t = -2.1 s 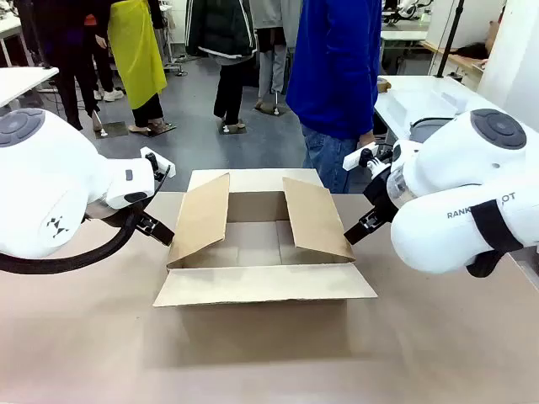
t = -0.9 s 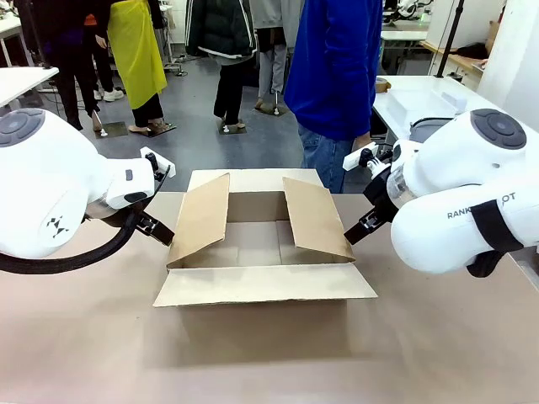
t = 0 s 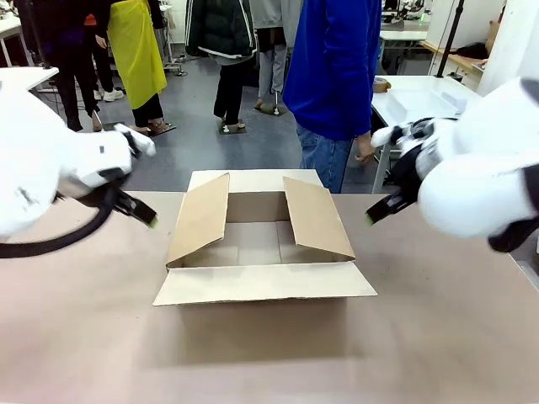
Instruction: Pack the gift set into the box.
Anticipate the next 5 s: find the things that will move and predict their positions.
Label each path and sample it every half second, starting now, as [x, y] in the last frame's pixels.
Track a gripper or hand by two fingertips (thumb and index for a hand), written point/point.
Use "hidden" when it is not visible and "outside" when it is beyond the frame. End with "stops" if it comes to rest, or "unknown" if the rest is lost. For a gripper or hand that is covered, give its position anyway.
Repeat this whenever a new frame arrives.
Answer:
gray pencil pouch: [441, 133] [441, 133] [443, 126] [444, 118] [439, 88] [423, 101] [418, 111] [417, 112] [417, 112] hidden hidden
hand on the left: [373, 154]/[358, 160] [376, 135]/[365, 141] [409, 123]/[409, 129] [442, 111]/[453, 117] [457, 79]/[472, 82] [445, 92]/[456, 92] [435, 102]/[445, 103] outside outside outside outside
robot's left gripper: [152, 223]/[122, 207] [57, 174]/[41, 196] outside outside [34, 138]/[34, 180] [193, 174]/[163, 197] [195, 172]/[165, 195] [232, 185]/[188, 188] [258, 199]/[214, 197] [246, 204]/[206, 202] [220, 208]/[179, 203]
robot's right gripper: [401, 204]/[370, 218] [504, 173]/[485, 146] outside outside [479, 181]/[461, 148] [352, 226]/[321, 221] stops

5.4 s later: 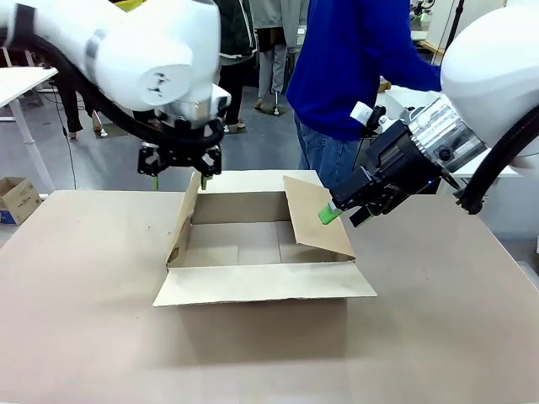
robot's left gripper: [201, 186]/[156, 186] [164, 180]/[119, 188] [141, 196]/[101, 214] [149, 191]/[108, 208] stops
robot's right gripper: [352, 224]/[322, 219] [352, 224]/[322, 219] [352, 224]/[322, 219] [352, 226]/[321, 221] [307, 212]/[267, 215] [315, 210]/[274, 217] [326, 209]/[287, 219] [376, 183]/[332, 190] [418, 202]/[371, 199] [416, 212]/[370, 206] [417, 209]/[371, 204]

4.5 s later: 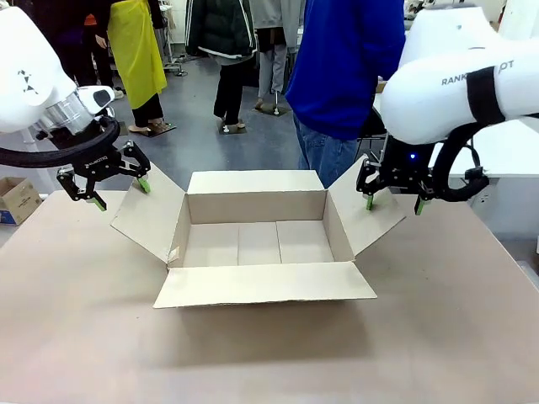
white plastic gift basket: hidden hidden hidden hidden [378, 111] [355, 121] [326, 131] [297, 141] [268, 150] [261, 176] [260, 206]
gray pencil pouch: hidden hidden hidden hidden [363, 109] [339, 118] [305, 126] [271, 134] [236, 142] [227, 169] [224, 202]
hand on the left: outside outside outside [390, 101]/[388, 113] [360, 105]/[362, 118] [320, 109]/[322, 121] [285, 112]/[283, 123] [251, 116]/[244, 125] [218, 120]/[206, 127] [223, 128]/[215, 136] [237, 137]/[236, 147]
hand on the right: outside outside outside [392, 84]/[401, 91] [387, 89]/[395, 97] [376, 99]/[385, 109] [360, 107]/[369, 122] [344, 114]/[353, 135] [328, 121]/[336, 147] [314, 131]/[319, 152] [302, 142]/[302, 155]

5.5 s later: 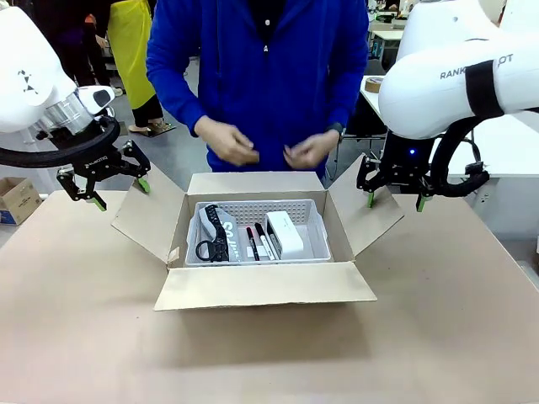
brown cardboard box: [260, 239] [262, 240] [264, 241] [264, 241] [264, 241] [262, 241] [261, 243] [260, 246] [260, 250] [259, 254] [259, 257]
hand on the left: [252, 146]/[258, 157] outside outside outside [168, 167]/[176, 178] [189, 196]/[178, 207] [191, 214]/[181, 229] [180, 224]/[186, 248] [199, 213]/[192, 237] [218, 203]/[198, 226] [233, 195]/[203, 217]
hand on the right: [290, 152]/[286, 157] [307, 169]/[307, 177] [324, 186]/[328, 196] [322, 187]/[325, 198] [348, 162]/[368, 174] [326, 189]/[348, 202] [314, 198]/[335, 206] [309, 194]/[328, 195] [305, 199]/[325, 208] [302, 203]/[322, 221] [299, 205]/[319, 229]
robot's left gripper: [147, 191]/[106, 207] [148, 185]/[107, 202] [32, 29]/[16, 78] outside outside outside stops
robot's right gripper: [417, 209]/[371, 204] [415, 204]/[369, 199] [523, 102]/[482, 63] outside outside/[537, 153] outside stops

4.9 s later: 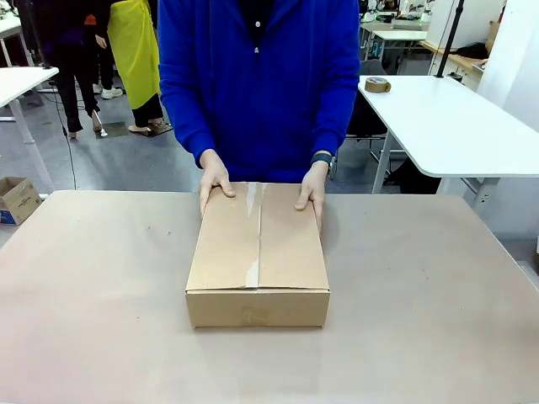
hand on the left: [232, 194]/[203, 217] [233, 195]/[203, 217] [233, 195]/[203, 217] [233, 195]/[203, 217] [233, 195]/[203, 217] [233, 195]/[203, 217] [233, 195]/[203, 216] [232, 195]/[203, 215] [231, 195]/[203, 213] [228, 190]/[204, 205] [259, 180]/[249, 188]
hand on the right: [299, 207]/[319, 231] [297, 199]/[318, 221] [297, 199]/[318, 221] [297, 199]/[318, 221] [297, 199]/[318, 221] [297, 199]/[318, 221] [297, 199]/[318, 221] [298, 199]/[318, 220] [300, 198]/[318, 217] [304, 193]/[316, 207] [293, 179]/[299, 187]
robot's left gripper: outside outside/[17, 152] [172, 173]/[188, 196] [167, 168]/[182, 185] [174, 208]/[194, 183] [176, 211]/[195, 186] [192, 229]/[205, 201] [212, 257]/[223, 224] [215, 252]/[223, 221] stops
robot's right gripper: outside [529, 207]/[516, 156] [337, 224]/[307, 213] [336, 204]/[313, 190] [297, 166]/[301, 161] [292, 180]/[297, 186] [289, 216]/[290, 244] [281, 215]/[278, 240] [280, 222]/[278, 246] stops

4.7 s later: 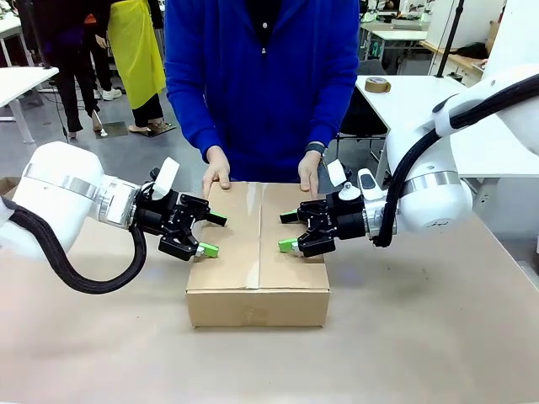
brown tape roll: [377, 85] [377, 85] [377, 85] [382, 81] [368, 79] [316, 88] [291, 102] [283, 119] [275, 135] [270, 145] [265, 156]
hand on the left: [227, 187]/[205, 199] [281, 175]/[279, 181] [287, 180]/[288, 187] [302, 164]/[311, 169] [310, 138]/[319, 142] [294, 111]/[302, 121] [282, 133]/[284, 142] [272, 187]/[265, 192] [264, 238]/[250, 239] [259, 273]/[251, 278] [255, 309]/[252, 317]
hand on the right: [305, 189]/[315, 200] [286, 173]/[288, 178] [345, 133]/[355, 135] [378, 77]/[388, 76] [362, 72]/[375, 75] [314, 81]/[333, 94] [289, 93]/[309, 112] [280, 108]/[297, 128] [272, 122]/[286, 144] [266, 135]/[280, 155] [261, 147]/[274, 166]

